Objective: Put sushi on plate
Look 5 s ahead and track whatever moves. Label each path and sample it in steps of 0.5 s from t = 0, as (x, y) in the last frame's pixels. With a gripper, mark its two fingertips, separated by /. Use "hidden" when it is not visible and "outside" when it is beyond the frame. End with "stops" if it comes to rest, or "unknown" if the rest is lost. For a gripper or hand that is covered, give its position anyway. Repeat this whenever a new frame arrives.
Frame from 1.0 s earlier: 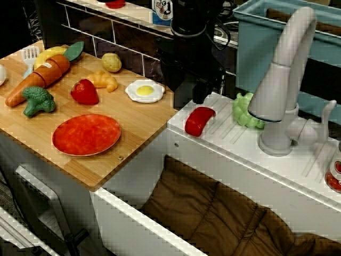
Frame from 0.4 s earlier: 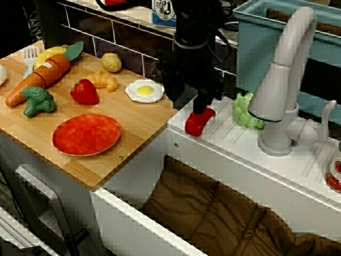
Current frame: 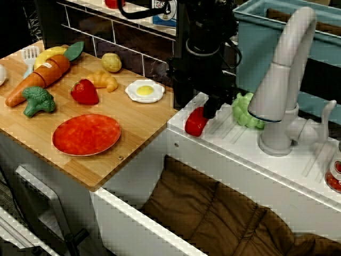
red and white toy sushi: (200, 121) (200, 121) (200, 121) (200, 121) (200, 121) (198, 120) (196, 119) (192, 117) (181, 113) (143, 96) (104, 93)
black robot gripper: (182, 105)/(209, 117) (182, 105)/(209, 117) (180, 108)/(207, 120) (178, 109)/(204, 121) (180, 106)/(206, 118) (182, 107)/(208, 119) (183, 111)/(208, 123) (178, 117)/(202, 129) (168, 115)/(190, 127) (131, 96)/(151, 108) (92, 91)/(109, 105)

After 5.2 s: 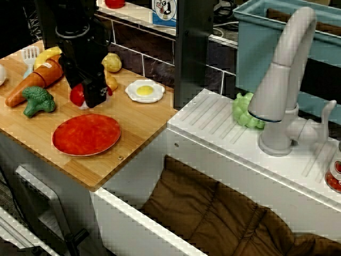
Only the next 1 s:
red and white toy sushi: (90, 94) (87, 115) (85, 135)

